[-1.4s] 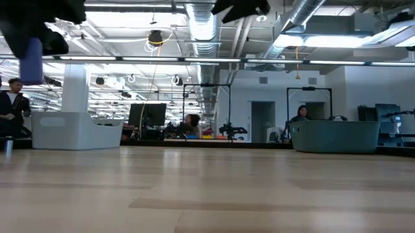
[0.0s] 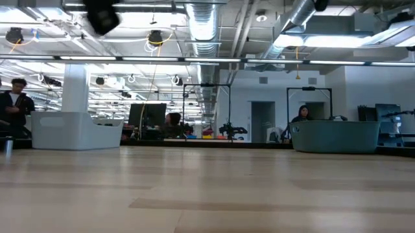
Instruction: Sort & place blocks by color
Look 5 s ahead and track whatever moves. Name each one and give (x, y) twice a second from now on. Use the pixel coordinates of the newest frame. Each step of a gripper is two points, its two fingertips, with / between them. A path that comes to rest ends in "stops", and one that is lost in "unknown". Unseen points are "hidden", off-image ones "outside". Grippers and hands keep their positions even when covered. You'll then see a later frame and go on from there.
robot's left gripper: (116, 0)/outside outside (135, 17)/(135, 16) (115, 27)/(115, 27) (115, 30)/(115, 30) (120, 49)/(120, 49) (111, 51)/(111, 51) (115, 58)/(115, 58) (115, 44)/(115, 44) (115, 39)/(115, 39) (115, 51)/(115, 51)
robot's right gripper: outside outside outside outside (339, 14)/(339, 14) (333, 36)/(333, 36) (329, 37)/(329, 37) (323, 53)/(322, 53) (325, 52)/(325, 52) (337, 36)/(337, 36) (340, 42)/(340, 42)

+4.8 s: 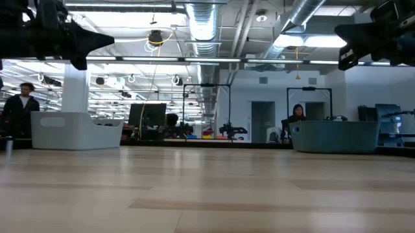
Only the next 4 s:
robot's left gripper: (115, 42)/(115, 42) (110, 48)/(110, 48) (113, 61)/(113, 61) (113, 65)/(113, 65) stops
robot's right gripper: (339, 28)/(339, 28) (336, 49)/(335, 49) (335, 58)/(334, 59) (333, 76)/(331, 77) stops

